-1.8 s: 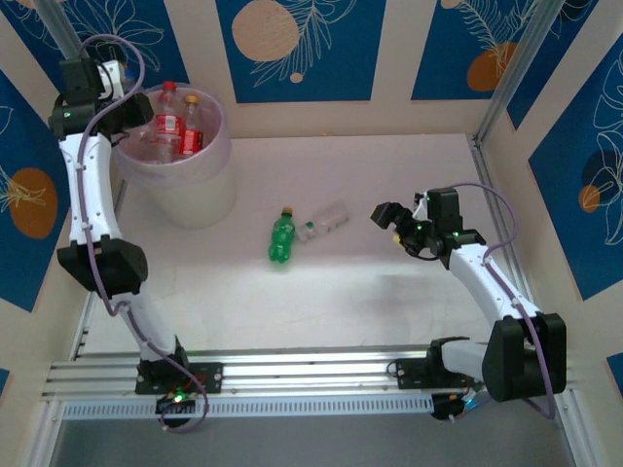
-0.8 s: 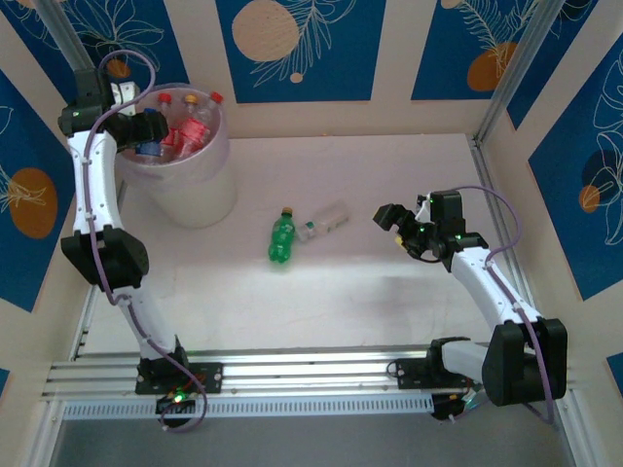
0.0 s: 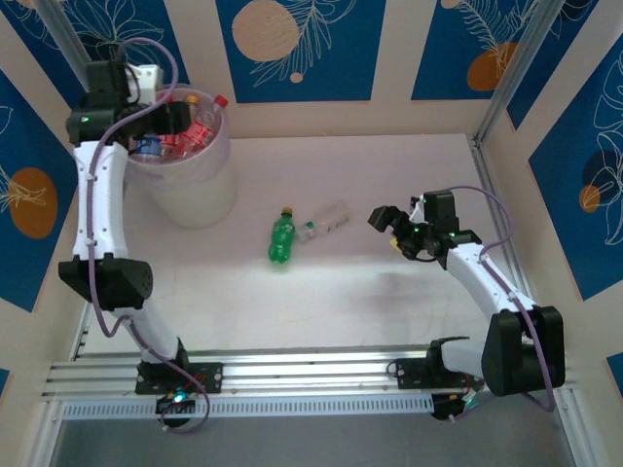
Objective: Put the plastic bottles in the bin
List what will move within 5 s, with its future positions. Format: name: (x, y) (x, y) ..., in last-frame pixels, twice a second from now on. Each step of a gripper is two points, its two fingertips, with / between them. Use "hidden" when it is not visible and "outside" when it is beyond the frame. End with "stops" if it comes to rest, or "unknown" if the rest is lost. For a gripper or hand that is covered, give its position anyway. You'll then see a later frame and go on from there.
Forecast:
green soda bottle: (282, 236) (282, 236) (282, 236) (282, 236) (282, 236) (282, 236) (282, 236) (280, 224) (275, 192) (271, 160) (181, 119)
robot's left gripper: (157, 116)/(184, 116) (185, 132)/(205, 132) (181, 126)/(205, 126) (183, 144)/(213, 147) (231, 232)/(258, 234) (255, 237)/(282, 241) (266, 240)/(293, 243) (273, 239)/(291, 241) (271, 227)/(288, 229) (262, 162)/(278, 164) (156, 112)/(172, 108)

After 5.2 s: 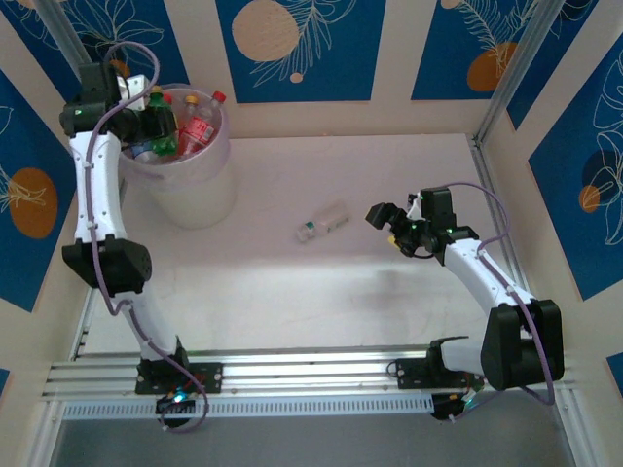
green soda bottle: (162, 124) (165, 142) (166, 141) (172, 136) (169, 141) stops
clear bottle with white cap: (324, 221) (324, 221) (324, 221) (324, 221) (324, 221) (324, 221) (324, 221) (324, 221) (325, 219) (328, 208) (320, 165)
red-capped cola bottle: (199, 129) (199, 129) (199, 129) (203, 118) stops
robot's left gripper: (157, 129)/(172, 125) (143, 132)/(175, 128) (156, 134)/(175, 132) (160, 139)/(179, 136) (148, 113)/(178, 111) (210, 115)/(241, 124) (299, 170)/(328, 188) (318, 201)/(342, 218) (320, 212)/(340, 227) (324, 206)/(339, 217) (325, 170)/(339, 179)
robot's right gripper: (369, 219)/(390, 238) (370, 219)/(390, 238) (369, 219)/(390, 238) (368, 219)/(389, 238) (368, 220)/(389, 239) (371, 217)/(391, 236) (387, 214)/(406, 236) (392, 221)/(410, 243) stops

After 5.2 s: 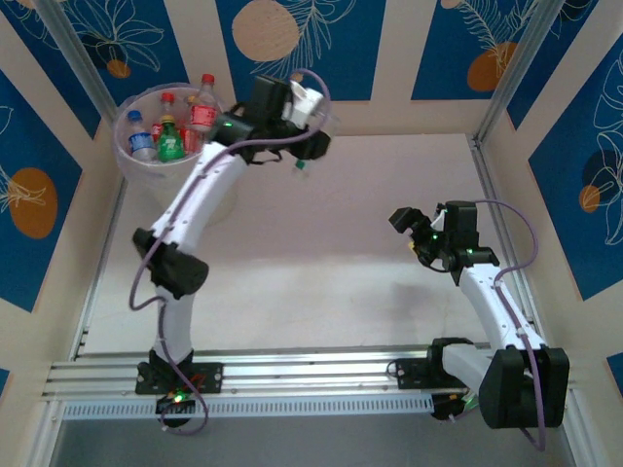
clear bottle with white cap: (314, 139) (145, 73) (167, 107) (176, 123) (178, 124) (180, 122) (186, 120) stops
robot's left gripper: (308, 135)/(325, 144) (133, 71)/(150, 64) (156, 109)/(170, 101) (171, 120)/(186, 115) (163, 123)/(188, 115) (146, 108)/(174, 101) (157, 121)/(179, 116) (148, 114)/(178, 108) (156, 183)/(197, 185) (166, 250)/(202, 245) (169, 237)/(203, 234)
robot's right gripper: (393, 220)/(411, 243) (393, 226)/(410, 249) (397, 224)/(414, 248) (397, 224)/(414, 248) (397, 224)/(414, 248) (395, 226)/(412, 249) (394, 226)/(411, 249) (394, 226)/(411, 248) (393, 206)/(422, 220) (398, 223)/(433, 226) (398, 224)/(431, 224)

